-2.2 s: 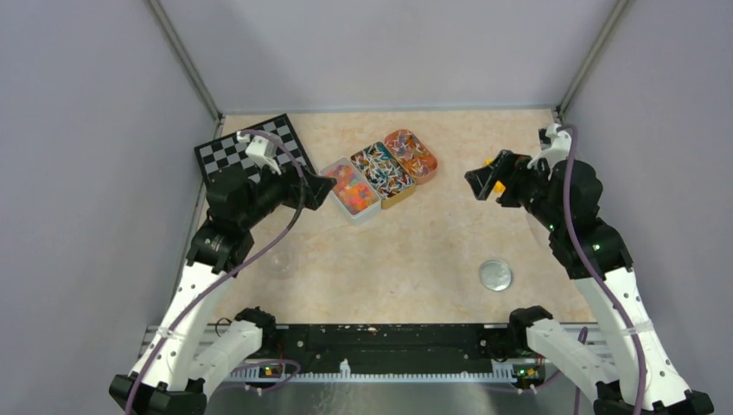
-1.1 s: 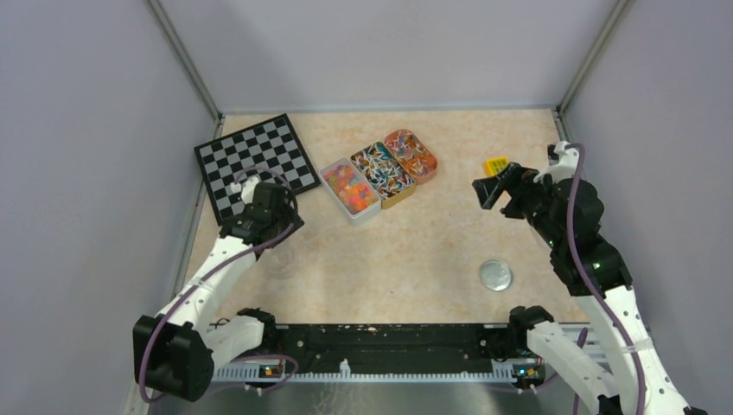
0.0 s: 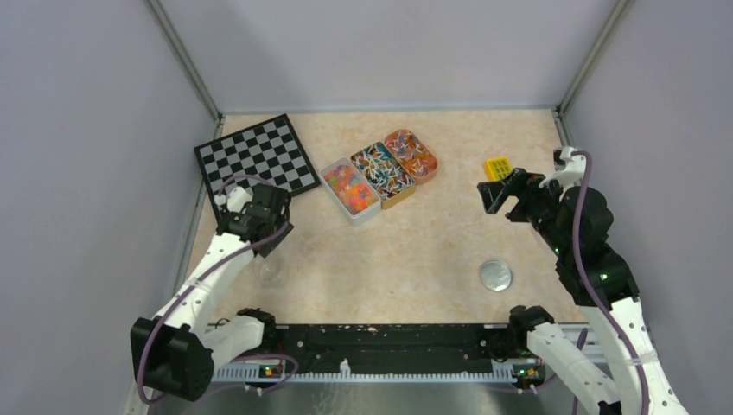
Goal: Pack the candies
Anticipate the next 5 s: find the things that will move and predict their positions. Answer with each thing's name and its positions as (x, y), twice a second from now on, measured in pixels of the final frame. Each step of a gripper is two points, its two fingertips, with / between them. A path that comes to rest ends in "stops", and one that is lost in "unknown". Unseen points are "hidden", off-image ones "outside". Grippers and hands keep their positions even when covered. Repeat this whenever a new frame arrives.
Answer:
clear plastic jar: (270, 268) (276, 269) (295, 262) (349, 254) (399, 253) (407, 256) (413, 259) stops
robot's left gripper: (268, 245)/(283, 230) (279, 257)/(290, 245) (299, 249)/(299, 249) (358, 245)/(358, 245) (422, 263)/(422, 263) (422, 252)/(441, 263) (375, 176)/(411, 192) (317, 186)/(354, 207) (306, 189)/(343, 208) stops
robot's right gripper: (480, 183)/(512, 186) (480, 182)/(512, 186) (477, 185)/(507, 189) (472, 183)/(497, 194) (481, 179)/(505, 193) (489, 177)/(515, 192) (480, 173)/(512, 181) (525, 170)/(545, 173) (529, 181)/(549, 183) (523, 181)/(540, 182) (521, 187)/(537, 188)

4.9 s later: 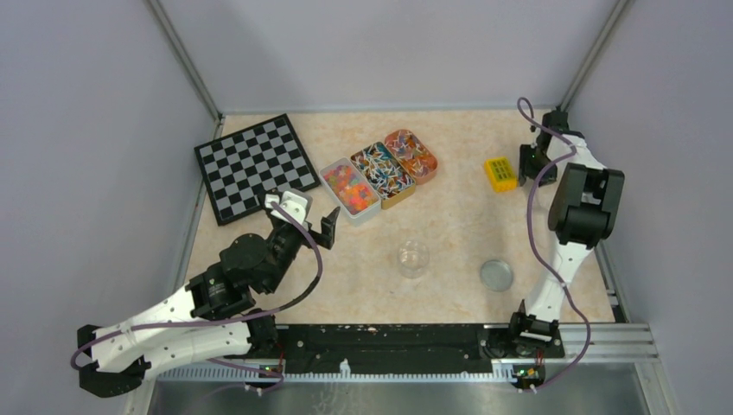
clear plastic scoop: (538, 218) (538, 213) (532, 194) (468, 201) (443, 211) (423, 218) (428, 206) (428, 202) (424, 212) (420, 219) (416, 226)
robot's left gripper: (300, 190)/(338, 206) (301, 191)/(339, 208) (306, 191)/(343, 211) (341, 198)/(375, 220) (369, 193)/(397, 215) (392, 189)/(406, 212) (413, 223)/(417, 239) (413, 230)/(415, 242) (407, 241)/(407, 241) (389, 245)/(389, 245) (382, 250)/(382, 250)
robot's right gripper: (522, 185)/(538, 186) (527, 185)/(533, 185) (530, 154)/(538, 154) (462, 152)/(468, 152) (431, 167)/(432, 166) (439, 182)/(438, 177) (444, 176)/(443, 171) (445, 169)/(445, 165) (436, 186)/(437, 173) (424, 175)/(437, 157) (427, 203)/(437, 185)

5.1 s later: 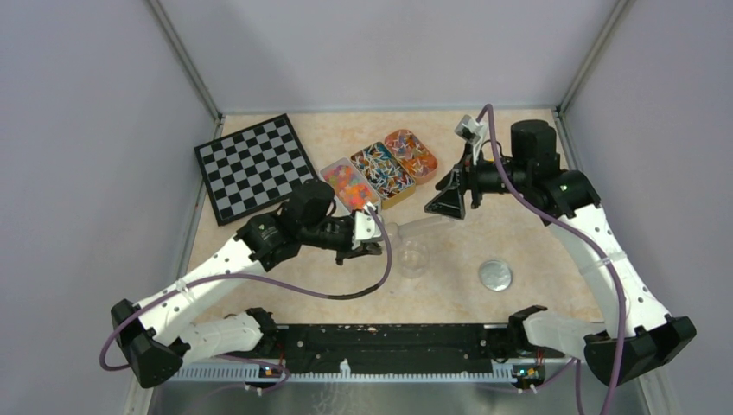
clear plastic scoop: (415, 228) (413, 229) (411, 230) (411, 230) (409, 228) (409, 207) (415, 184) (411, 181) (408, 178) (403, 177) (397, 177)
robot's left gripper: (381, 252)/(381, 252) (382, 253)/(382, 253) (384, 254)/(384, 254) (385, 255)/(385, 255) (384, 254)/(384, 255) (358, 201)/(377, 234) (295, 171)/(329, 172) (286, 176)/(320, 177) (275, 169)/(310, 169) stops
robot's right gripper: (424, 207)/(435, 188) (421, 227)/(430, 204) (420, 237)/(426, 217) (418, 236)/(421, 225) (417, 234)/(419, 227) (422, 212)/(426, 205) (430, 180)/(437, 176) (421, 171)/(428, 167) (411, 175)/(418, 171) (405, 177)/(412, 173) (404, 183)/(410, 179)

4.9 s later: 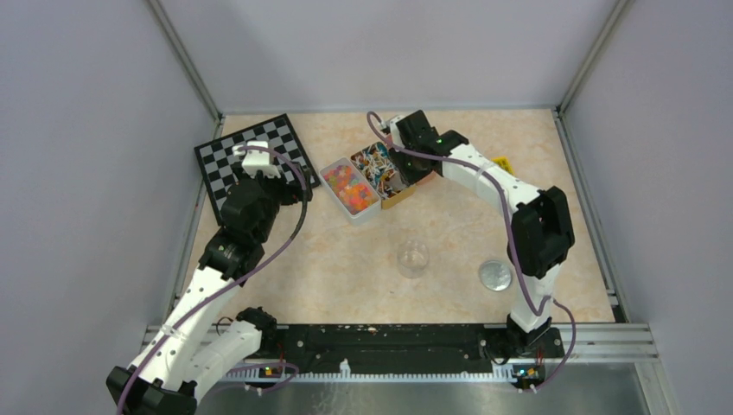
clear plastic scoop: (397, 178) (396, 177) (394, 178) (394, 180) (397, 181) (397, 181) (397, 177) (398, 175) (398, 193) (416, 220) (434, 243)
robot's right gripper: (404, 181)/(410, 177) (404, 184)/(410, 180) (401, 187)/(407, 183) (403, 192)/(409, 188) (405, 198)/(411, 194) (405, 199)/(411, 196) (407, 195)/(413, 191) (416, 194)/(422, 189) (421, 212)/(426, 204) (443, 238)/(446, 229) (462, 255)/(465, 246)

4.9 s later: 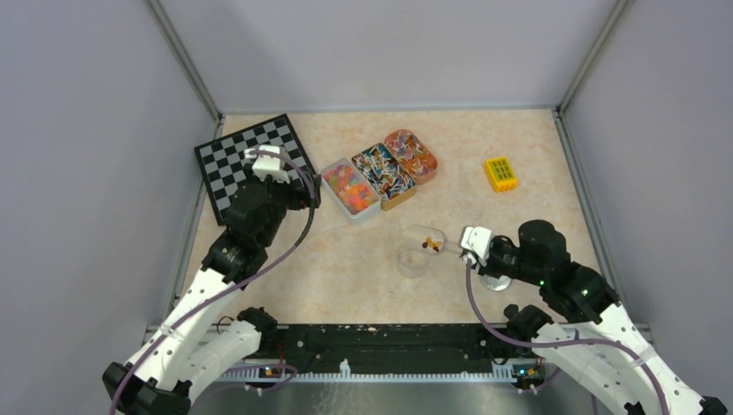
clear plastic scoop: (433, 241) (441, 251) (447, 251) (445, 240) (434, 204) (418, 173) (408, 173) (401, 174) (399, 175) (395, 176) (393, 177)
robot's right gripper: (461, 253)/(463, 245) (469, 262)/(471, 253) (472, 261)/(474, 253) (474, 257)/(476, 249) (453, 207)/(458, 201) (426, 175)/(433, 171) (414, 180)/(421, 176) (403, 181)/(410, 177) (402, 188)/(409, 184) (402, 192)/(408, 189) (402, 195)/(408, 191)

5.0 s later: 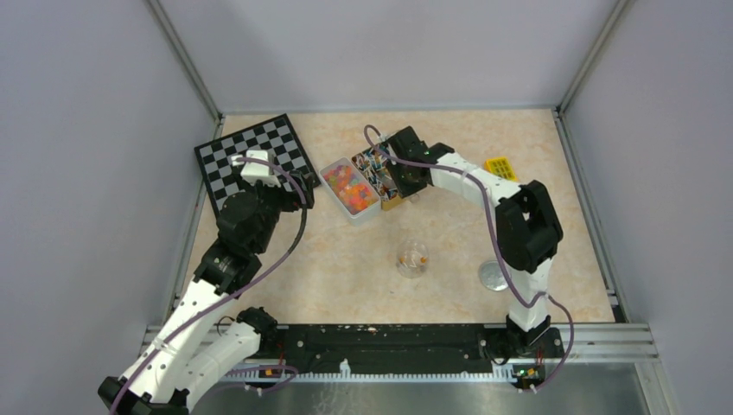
clear plastic scoop: (393, 177) (392, 179) (393, 180) (395, 181) (397, 180) (398, 175) (401, 176) (410, 216) (427, 244) (435, 252) (441, 251)
robot's right gripper: (402, 195)/(408, 191) (402, 196)/(409, 193) (403, 197)/(409, 193) (404, 197)/(410, 194) (405, 195)/(411, 191) (409, 194)/(415, 190) (420, 196)/(426, 190) (435, 231)/(439, 223) (459, 257)/(462, 249) (472, 265)/(474, 256) (476, 263)/(478, 254)

